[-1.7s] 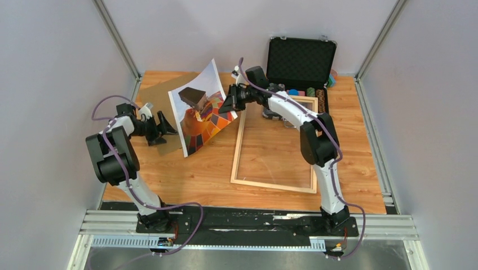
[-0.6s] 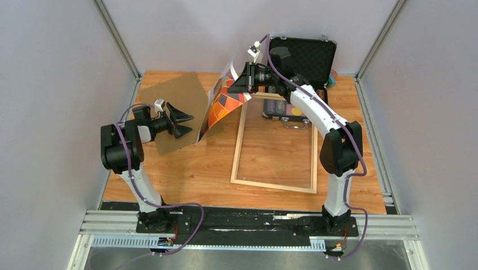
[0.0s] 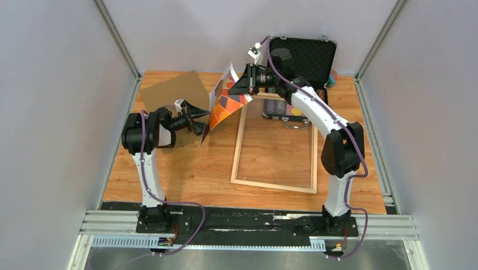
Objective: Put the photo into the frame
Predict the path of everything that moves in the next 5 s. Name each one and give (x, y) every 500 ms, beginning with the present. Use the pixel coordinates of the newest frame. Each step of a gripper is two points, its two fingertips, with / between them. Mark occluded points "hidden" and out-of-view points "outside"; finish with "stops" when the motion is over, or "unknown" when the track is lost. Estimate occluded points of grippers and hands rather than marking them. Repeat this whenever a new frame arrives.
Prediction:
hot air balloon photo: (223, 101) (228, 107) (235, 109) (236, 111) (237, 114) (238, 114) (257, 116) (265, 126) (269, 131) (274, 135) (276, 137)
robot's left gripper: (212, 125)/(210, 112) (215, 119)/(212, 106) (217, 116)/(214, 105) (221, 119)/(221, 113) (220, 116)/(220, 116) (219, 112)/(219, 112) (240, 110)/(240, 110) (249, 119)/(249, 119) (253, 126)/(253, 126) (257, 129)/(257, 129) (259, 130)/(259, 130)
robot's right gripper: (229, 92)/(229, 92) (231, 97)/(232, 97) (245, 108)/(245, 108) (251, 124)/(251, 124) (257, 128)/(258, 128) (259, 130)/(263, 129) (272, 134)/(278, 133) (301, 136)/(314, 135) (306, 133)/(319, 135) (307, 128)/(320, 130) (310, 125)/(322, 128)

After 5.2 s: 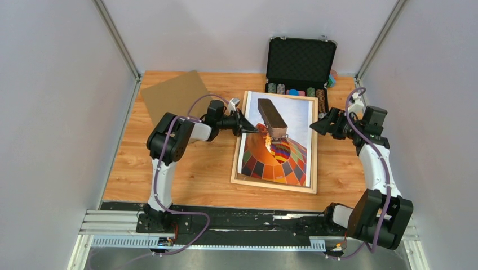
hot air balloon photo: (277, 138) (278, 139) (277, 138) (270, 128) (245, 96) (224, 75) (225, 110) (239, 120) (238, 132) stops
robot's left gripper: (259, 131)/(259, 131) (260, 133)/(260, 133) (260, 133)/(260, 133) (259, 120)/(259, 120) (244, 84)/(244, 84) (215, 73)/(215, 73) (234, 110)/(234, 110) (253, 117)/(253, 117) (256, 135)/(256, 135) (263, 134)/(263, 134) (262, 136)/(268, 136)
robot's right gripper: (310, 125)/(323, 128) (311, 125)/(324, 128) (312, 125)/(324, 128) (307, 124)/(319, 127) (280, 95)/(292, 94) (270, 86)/(278, 89) (270, 100)/(278, 104) (265, 107)/(273, 112) (265, 108)/(274, 116) stops

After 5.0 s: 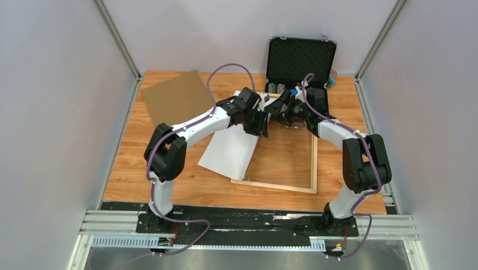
hot air balloon photo: (240, 134) (240, 137) (244, 136) (275, 133) (279, 133) (281, 134) (281, 134) (281, 133) (278, 137) stops
robot's left gripper: (262, 136)/(268, 137) (260, 137)/(275, 139) (259, 132)/(274, 136) (246, 118)/(261, 127) (244, 119)/(259, 129) (243, 120)/(258, 130) stops
robot's right gripper: (263, 109)/(272, 117) (264, 115)/(269, 121) (275, 117)/(276, 117) (307, 114)/(307, 114) (310, 116)/(311, 116) (312, 110)/(312, 110) (311, 115)/(311, 115) (308, 110)/(308, 110) (307, 113)/(307, 113) (303, 116)/(303, 116) (304, 119)/(304, 119)

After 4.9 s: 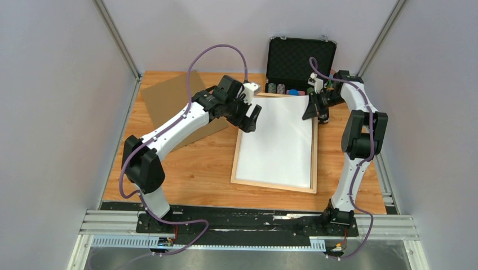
robot's left gripper: (240, 119)/(254, 129) (239, 119)/(254, 129) (239, 120)/(254, 130) (239, 120)/(254, 130) (239, 120)/(254, 130) (238, 120)/(253, 130) (234, 119)/(250, 130) (205, 112)/(223, 121) (158, 119)/(179, 118) (147, 134)/(165, 127) (153, 136)/(168, 127)
robot's right gripper: (303, 119)/(304, 119) (305, 118)/(306, 118) (304, 117)/(305, 117) (305, 119)/(305, 119) (304, 119)/(305, 119) (304, 116)/(308, 117) (308, 107)/(320, 107) (283, 109)/(298, 102) (234, 103)/(247, 92) (220, 105)/(232, 97) (216, 110)/(228, 103)

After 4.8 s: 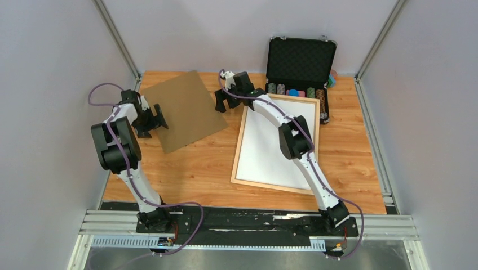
brown backing board: (182, 109) (182, 109) (182, 110) (184, 114) (186, 118) (188, 119) (189, 118) (190, 117) (194, 124) (196, 128) (196, 128)
robot's left gripper: (151, 136)/(167, 128) (154, 135)/(169, 126) (155, 136)/(171, 127) (156, 137)/(171, 128) (158, 144)/(173, 137) (160, 146)/(175, 139) (164, 146)/(180, 141) (170, 144)/(185, 139) (174, 141)/(188, 137) (178, 141)/(191, 136) (158, 136)/(176, 133)
robot's right gripper: (218, 109)/(230, 102) (213, 111)/(224, 107) (210, 114)/(221, 112) (212, 116)/(220, 116) (215, 124)/(222, 126) (212, 123)/(219, 123) (212, 122)/(220, 122) (212, 122)/(219, 122) (207, 122)/(213, 121) (193, 121)/(198, 119) (212, 111)/(223, 109)

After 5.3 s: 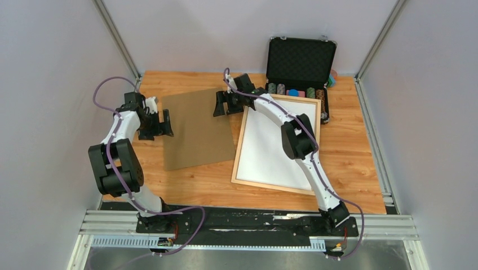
robot's left gripper: (154, 139)/(172, 135) (154, 139)/(172, 135) (158, 142)/(175, 137) (162, 143)/(178, 137) (162, 143)/(178, 136) (162, 143)/(177, 138) (165, 141)/(180, 137) (169, 138)/(182, 135) (182, 145)/(192, 142) (171, 137)/(185, 136) (159, 143)/(177, 140)
robot's right gripper: (215, 115)/(228, 113) (218, 113)/(231, 110) (216, 114)/(230, 112) (214, 114)/(227, 114) (216, 114)/(227, 117) (210, 105)/(219, 108) (207, 106)/(215, 109) (203, 106)/(209, 108) (183, 129)/(185, 130) (199, 113)/(208, 113) (213, 118)/(227, 117)

